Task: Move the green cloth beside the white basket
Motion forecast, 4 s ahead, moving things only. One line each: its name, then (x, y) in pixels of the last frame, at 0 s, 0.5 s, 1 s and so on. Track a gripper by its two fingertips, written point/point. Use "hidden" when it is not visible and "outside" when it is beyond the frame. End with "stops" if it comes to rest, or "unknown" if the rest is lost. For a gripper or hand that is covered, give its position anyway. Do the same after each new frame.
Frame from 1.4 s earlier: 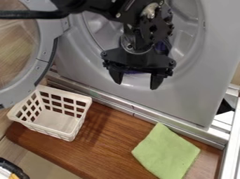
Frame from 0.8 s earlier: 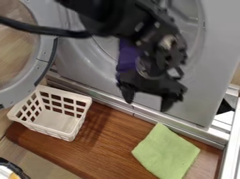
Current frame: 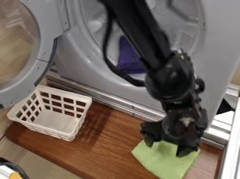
green cloth: (166, 154) (167, 154) (164, 153) (152, 150) (121, 145) (102, 141) stops
black robot gripper: (149, 147)/(180, 156) (153, 152)/(181, 159) (152, 155)/(179, 160) (139, 152)/(166, 155) (109, 147)/(135, 148) (92, 142)/(118, 141) (102, 127)/(130, 127) (112, 112)/(141, 114) (118, 103)/(148, 105)

